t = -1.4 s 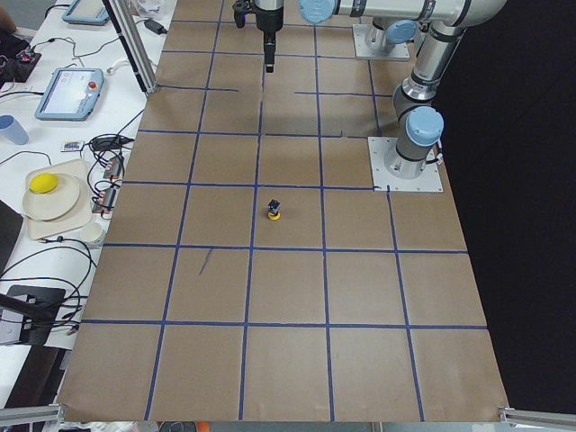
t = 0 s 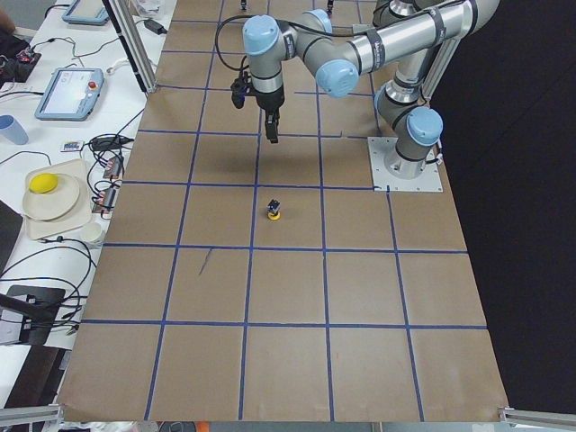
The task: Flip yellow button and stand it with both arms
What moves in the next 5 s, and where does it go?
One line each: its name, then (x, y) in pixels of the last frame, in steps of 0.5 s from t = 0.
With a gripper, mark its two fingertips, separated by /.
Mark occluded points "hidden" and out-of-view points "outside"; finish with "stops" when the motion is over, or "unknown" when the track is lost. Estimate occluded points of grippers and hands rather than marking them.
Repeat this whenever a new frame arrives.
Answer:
robot's left gripper: (275, 144)/(277, 122) (268, 174)/(275, 151) (266, 202)/(278, 181) (266, 213)/(279, 195) (267, 214)/(279, 197) (270, 213)/(277, 202) (268, 199)/(274, 190) (262, 130)/(266, 120) (262, 51)/(264, 39) (269, 2)/outside outside

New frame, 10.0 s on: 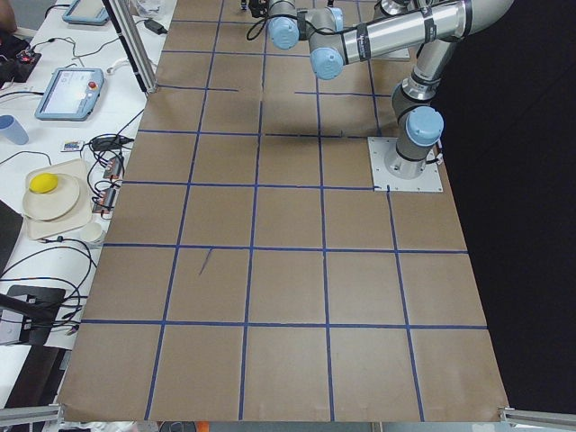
robot's left gripper: outside outside outside outside outside outside outside (267, 35)/(263, 6) (257, 70)/(253, 46) (262, 80)/(261, 62) (260, 71)/(259, 52)

